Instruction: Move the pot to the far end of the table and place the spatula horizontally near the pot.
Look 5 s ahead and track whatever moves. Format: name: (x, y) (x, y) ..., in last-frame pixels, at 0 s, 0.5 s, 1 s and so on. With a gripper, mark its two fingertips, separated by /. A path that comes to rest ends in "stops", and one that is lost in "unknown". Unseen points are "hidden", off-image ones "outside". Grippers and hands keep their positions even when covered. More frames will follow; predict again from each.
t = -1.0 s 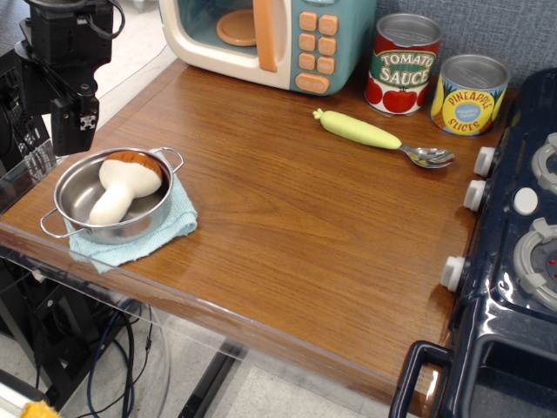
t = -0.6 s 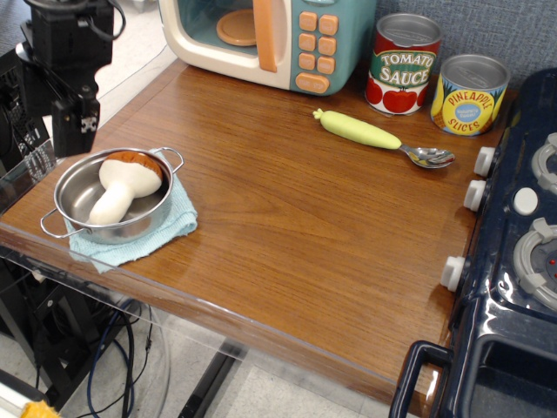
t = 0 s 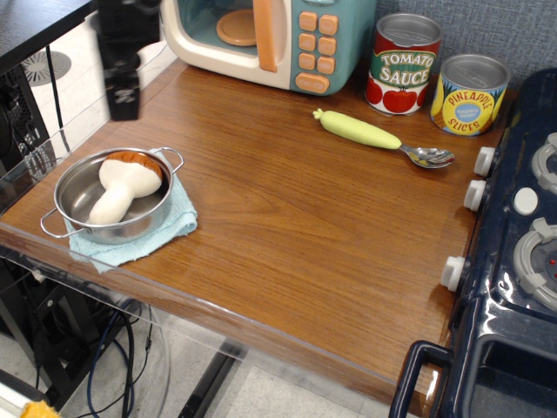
spoon with light green handle: (384, 140) (384, 140) (384, 140) (384, 140) (384, 139) (383, 139) (379, 125) (357, 113) (292, 181) (282, 232) (272, 282)
black robot gripper: (124, 118)/(131, 92) (236, 86)/(243, 64) (330, 103)/(339, 79) (331, 130)/(342, 104) (331, 145)/(344, 118) (332, 143)/(341, 123) (326, 129)/(333, 113) (296, 118)/(305, 101) (218, 185)/(231, 166) (215, 236)/(228, 215) (211, 288)/(225, 263)

